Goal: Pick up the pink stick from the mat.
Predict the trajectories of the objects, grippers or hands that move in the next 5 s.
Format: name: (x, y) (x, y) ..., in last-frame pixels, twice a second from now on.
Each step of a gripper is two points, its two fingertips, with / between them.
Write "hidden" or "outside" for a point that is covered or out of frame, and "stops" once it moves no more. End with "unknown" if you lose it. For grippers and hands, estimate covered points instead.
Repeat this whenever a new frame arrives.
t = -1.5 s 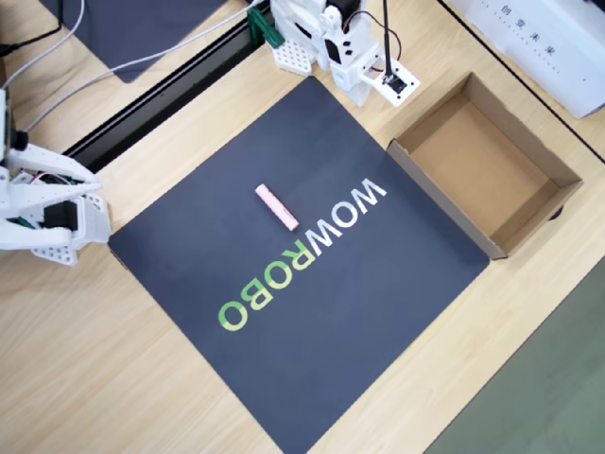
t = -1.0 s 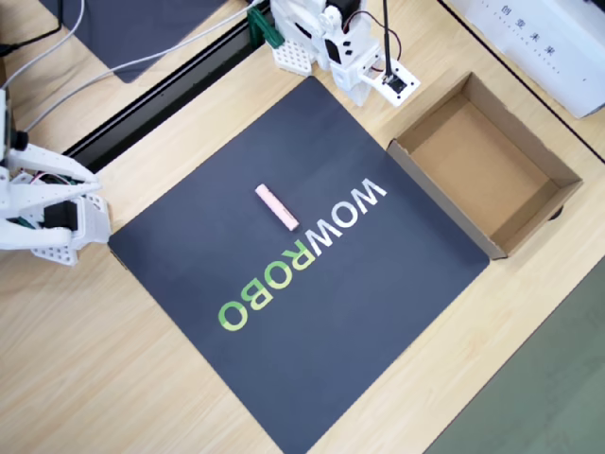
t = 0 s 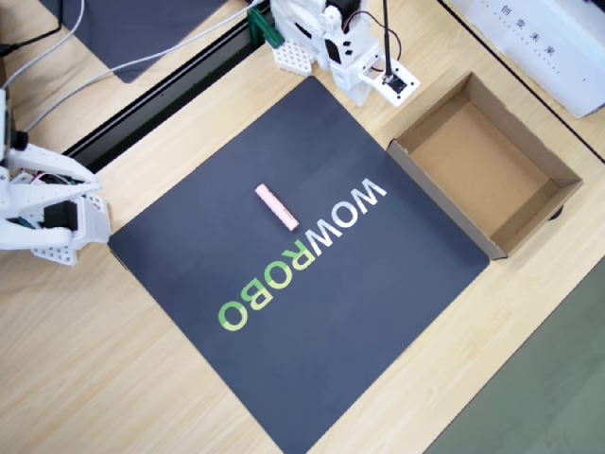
gripper: (360, 103)/(360, 103) (360, 103)/(360, 103) (360, 104)/(360, 104) (366, 102)/(366, 102) (373, 108)/(373, 108) (359, 123)/(359, 123) (316, 159)/(316, 159) (286, 199)/(286, 199) (268, 206)/(292, 196) (266, 213)/(289, 203) (267, 215)/(275, 212)

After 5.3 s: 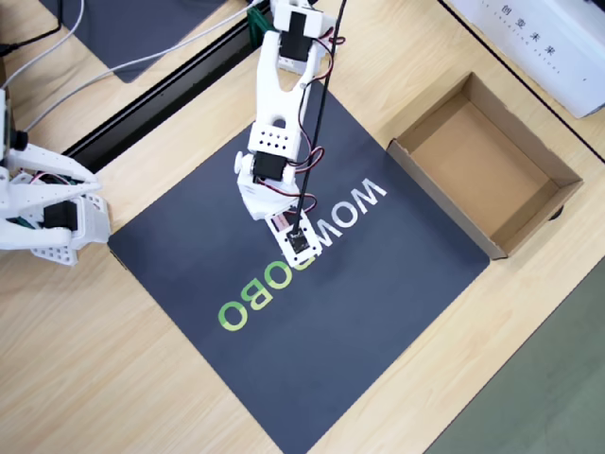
pink stick: (272, 209) (306, 196) (377, 188) (447, 155) (475, 145) (468, 153) stops
gripper: (268, 216)/(276, 212) (304, 207)/(313, 203) (380, 193)/(389, 191) (457, 156)/(466, 152) (472, 154)/(480, 149) (471, 157)/(479, 152) (469, 157)/(503, 135) (470, 159)/(470, 159) (476, 138)/(476, 138) (447, 117)/(447, 117) (406, 105)/(406, 105)

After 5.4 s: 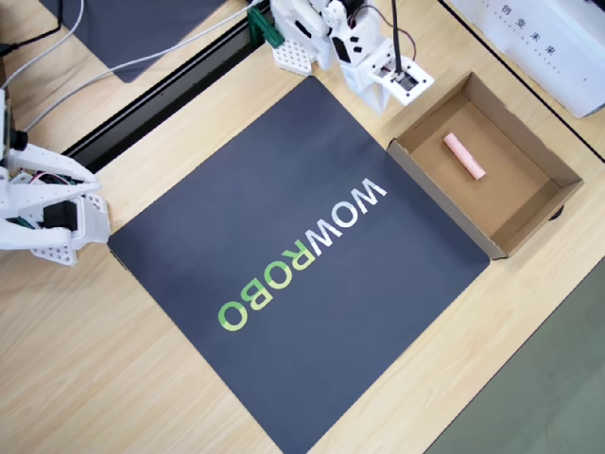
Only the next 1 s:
gripper: (380, 112)/(380, 112) (366, 109)/(366, 109) (360, 104)/(360, 104)

